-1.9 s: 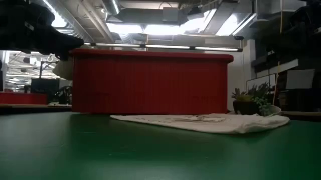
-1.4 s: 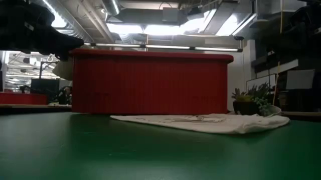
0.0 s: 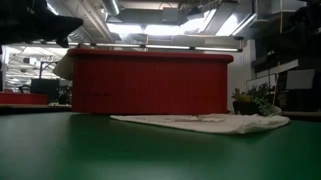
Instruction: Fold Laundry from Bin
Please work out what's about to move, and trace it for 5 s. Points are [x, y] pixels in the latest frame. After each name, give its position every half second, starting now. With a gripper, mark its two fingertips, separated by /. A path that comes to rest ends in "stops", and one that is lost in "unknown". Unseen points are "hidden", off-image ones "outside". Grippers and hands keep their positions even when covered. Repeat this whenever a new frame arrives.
khaki shorts with zipper: [93, 69] [93, 69] [93, 69] [93, 69] [93, 69] [93, 69] [93, 68] [95, 65] [98, 61] [100, 58] [103, 56]
left gripper: [83, 23]/[83, 20] [80, 11]/[79, 7] [85, 17]/[83, 10] [86, 11]/[84, 2] [87, 22]/[89, 14] [87, 33]/[93, 27] [88, 42]/[97, 38] [95, 40]/[103, 36] [103, 38]/[108, 35] [109, 34]/[113, 32] [112, 30]/[114, 28]
right gripper: [261, 42]/[261, 39] [261, 42]/[261, 39] [261, 42]/[261, 39] [261, 42]/[261, 39] [261, 42]/[261, 39] [261, 42]/[261, 39] [260, 42]/[260, 39] [258, 39]/[258, 36] [255, 37]/[255, 34] [253, 31]/[255, 26] [240, 21]/[243, 12]

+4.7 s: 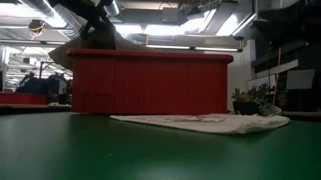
khaki shorts with zipper: [103, 56] [103, 56] [103, 56] [103, 56] [103, 56] [103, 56] [104, 55] [111, 50] [117, 45] stops
left gripper: [112, 30]/[114, 28] [112, 30]/[114, 28] [112, 30]/[115, 28] [112, 30]/[115, 28] [113, 30]/[115, 28] [113, 30]/[115, 28] [114, 29]/[117, 27] [120, 24]/[122, 22] [123, 16]/[125, 14] [115, 17]/[115, 10] [101, 24]/[98, 9]
right gripper: [252, 23]/[257, 13] [230, 19]/[231, 11] [197, 25]/[199, 20] [159, 35]/[164, 35] [147, 43]/[152, 47] [146, 48]/[150, 51] [149, 47]/[151, 49] [162, 33]/[164, 35] [175, 24]/[178, 25] [183, 24]/[186, 25] [190, 27]/[193, 28]

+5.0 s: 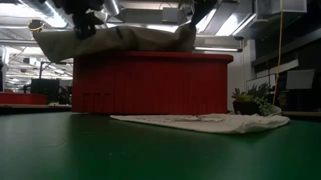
khaki shorts with zipper: [118, 45] [122, 46] [126, 46] [126, 46] [126, 46] [126, 47] [126, 48] [127, 49] stops
left gripper: [104, 23]/[100, 8] [68, 33]/[63, 24] [67, 19]/[60, 11] [69, 12]/[65, 3] [78, 24]/[80, 22] [75, 32]/[78, 34] [73, 38]/[76, 41] [75, 42]/[79, 48] [79, 50]/[83, 57] [82, 57]/[84, 61] [78, 57]/[81, 58]
right gripper: [190, 26]/[192, 28] [198, 30]/[201, 31] [202, 31]/[205, 33] [202, 31]/[205, 33] [202, 31]/[205, 33] [202, 31]/[205, 33] [201, 32]/[204, 33] [201, 32]/[204, 33] [201, 32]/[204, 33] [201, 32]/[204, 33] [204, 29]/[207, 30]

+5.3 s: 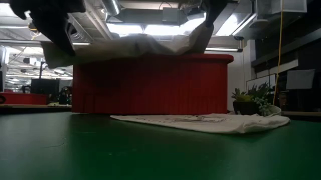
khaki shorts with zipper: [128, 51] [118, 48] [124, 57] [137, 70] [149, 80] [153, 78] [160, 96] [160, 99] stops
left gripper: [72, 55]/[75, 56] [44, 46]/[47, 47] outside outside outside outside outside outside [10, 103]/[15, 103] [11, 106]/[16, 106] [12, 107]/[17, 107]
right gripper: [206, 25]/[210, 26] [216, 21]/[219, 22] outside outside outside outside outside outside outside outside outside

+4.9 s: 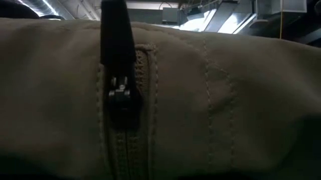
khaki shorts with zipper: [160, 101] [160, 101] [158, 102] [156, 103] [155, 104] [154, 105] [153, 106] stops
left gripper: [12, 107]/[17, 107] [12, 107]/[17, 107] [12, 105]/[17, 105] [12, 104]/[17, 104] [10, 105]/[15, 105] [8, 109]/[13, 110] [6, 115]/[11, 115] [5, 117]/[9, 119] [5, 108]/[3, 113] [6, 104]/[1, 110] [8, 109]/[2, 114]
right gripper: outside outside outside [306, 95]/[315, 97] [304, 106]/[313, 108] [302, 115]/[310, 117] [301, 118]/[308, 119] [301, 120]/[306, 121] stops

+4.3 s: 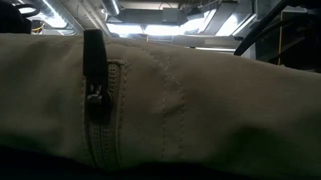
khaki shorts with zipper: [152, 107] [152, 107] [152, 107] [152, 107] [154, 110] [154, 113] [155, 113] [158, 112] [160, 112] [165, 111] [158, 113]
left gripper: [5, 102]/[0, 109] [7, 107]/[1, 113] [9, 111]/[3, 116] [11, 116]/[4, 120] [12, 113]/[12, 116] [13, 114]/[16, 115] [12, 111]/[11, 113] [17, 104]/[6, 108] [40, 107]/[23, 112] [58, 116]/[53, 119] [45, 114]/[40, 117]
right gripper: [301, 120]/[306, 121] [301, 120]/[306, 121] [301, 120]/[306, 121] [301, 120]/[306, 121] [301, 120]/[306, 121] [301, 120]/[306, 121] [301, 116]/[309, 117] [295, 105]/[310, 108] [276, 111]/[291, 115] [278, 118]/[283, 120] [308, 118]/[313, 119]

